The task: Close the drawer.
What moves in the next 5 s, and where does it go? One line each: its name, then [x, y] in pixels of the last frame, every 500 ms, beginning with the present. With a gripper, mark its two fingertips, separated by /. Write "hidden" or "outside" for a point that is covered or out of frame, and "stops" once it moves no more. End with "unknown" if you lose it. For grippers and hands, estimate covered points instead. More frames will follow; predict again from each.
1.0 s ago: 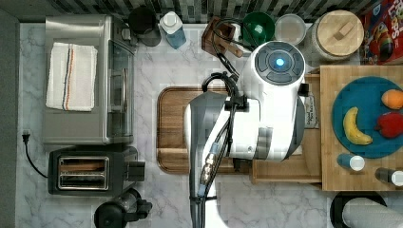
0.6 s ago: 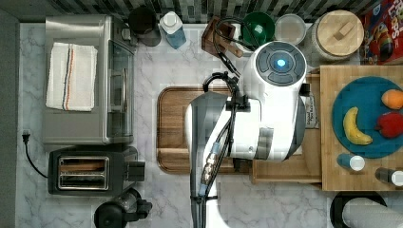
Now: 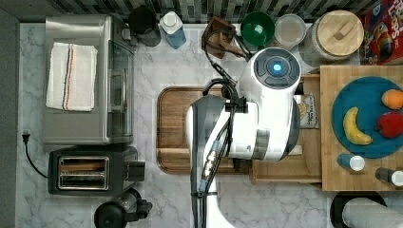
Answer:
wooden drawer with black handle: [288, 128] [288, 128] [288, 128] [288, 128] [288, 128] [291, 128] [296, 128] [322, 128] [348, 128] [351, 128] [353, 128]
gripper: [253, 117]/[235, 103] [244, 123]/[224, 111] [220, 123]/[213, 121] [219, 115]/[214, 115] [228, 121]/[224, 122] [232, 135]/[228, 136] [239, 130]/[235, 131] [268, 129]/[263, 130] [296, 133]/[292, 133] [300, 131]/[295, 132] [300, 130]/[295, 131]

